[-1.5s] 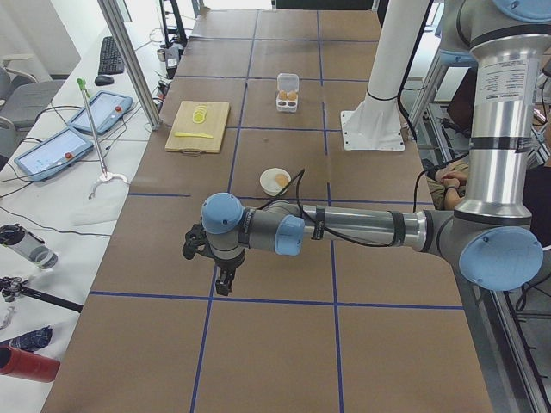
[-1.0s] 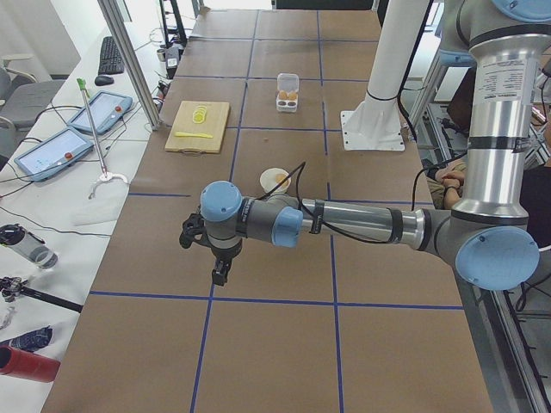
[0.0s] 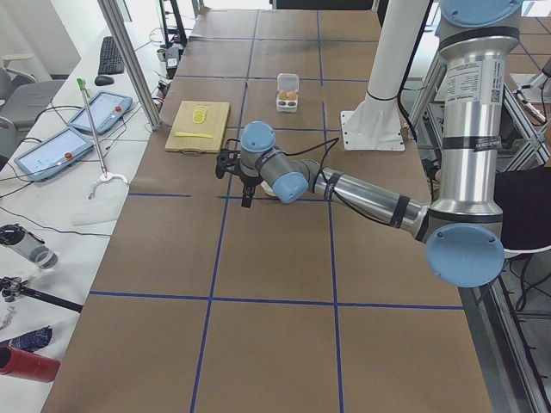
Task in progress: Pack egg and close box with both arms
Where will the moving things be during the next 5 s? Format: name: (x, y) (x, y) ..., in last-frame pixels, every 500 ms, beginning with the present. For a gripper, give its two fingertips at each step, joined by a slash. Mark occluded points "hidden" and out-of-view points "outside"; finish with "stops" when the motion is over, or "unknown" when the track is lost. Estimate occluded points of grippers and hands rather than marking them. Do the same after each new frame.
robot's left gripper: (248, 203)/(253, 180) (258, 197)/(264, 177) (265, 192)/(272, 175) (267, 185)/(273, 172) (269, 185)/(274, 172) (270, 185)/(276, 173) (271, 185)/(276, 173) (275, 185)/(281, 173) (276, 188)/(282, 176) stops

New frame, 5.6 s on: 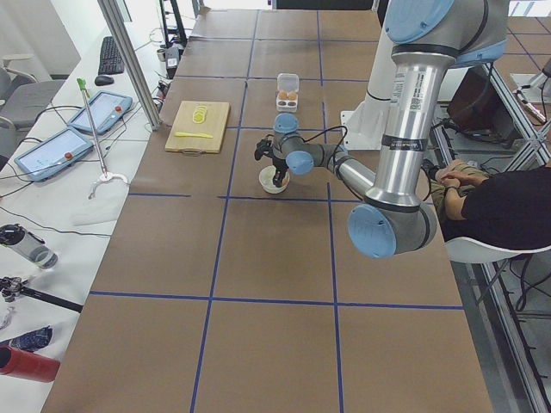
brown egg: (281, 180) (279, 172) (268, 145) (268, 127) (272, 111) (276, 95) (278, 92) (279, 95) (280, 99) stops
robot's left gripper: (279, 187)/(283, 178) (277, 177)/(281, 168) (270, 156)/(273, 147) (265, 120)/(267, 110) (273, 104)/(275, 95) (278, 98)/(280, 90) (278, 100)/(280, 92) (278, 99)/(280, 91) (278, 101)/(282, 87) (273, 94)/(278, 78) (264, 99)/(269, 82)

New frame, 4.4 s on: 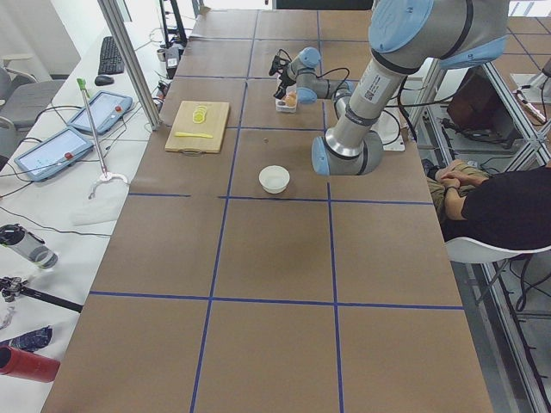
robot's left gripper: (274, 95)/(280, 79) (266, 97)/(271, 80) (253, 106)/(260, 90) (235, 116)/(243, 102) (216, 121)/(228, 109) (198, 127)/(213, 117) (195, 128)/(210, 117) (196, 139)/(213, 127) (193, 190)/(212, 176) (198, 231)/(217, 214) (202, 249)/(219, 229)
robot's right gripper: (266, 6)/(267, 0) (265, 13)/(267, 7) (267, 34)/(270, 27) (277, 59)/(278, 55) (286, 73)/(286, 72) (290, 79)/(290, 79) (290, 88)/(290, 88) (289, 91)/(289, 91) (287, 91)/(287, 91) (267, 73)/(269, 70) (251, 48)/(252, 42)

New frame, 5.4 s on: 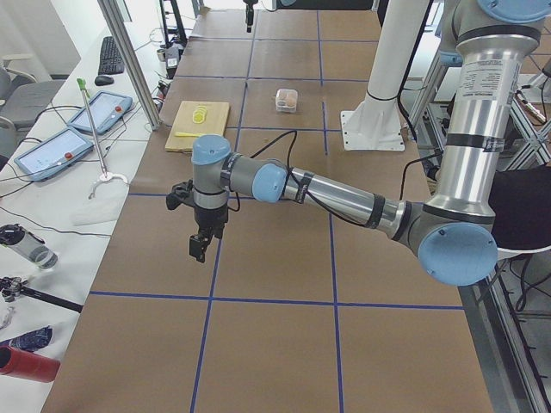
robot's left gripper: (200, 263)/(217, 242) (203, 288)/(220, 264) (210, 289)/(226, 263) (208, 298)/(223, 271) (215, 302)/(227, 274) (219, 304)/(226, 275) (218, 302)/(224, 273) (218, 301)/(223, 272) (217, 299)/(223, 269) (217, 295)/(223, 265) (218, 291)/(224, 261)
robot's right gripper: (251, 31)/(249, 22) (257, 13)/(254, 7) (267, 10)/(263, 5) (269, 5)/outside (273, 4)/outside (274, 4)/outside (271, 4)/outside stops

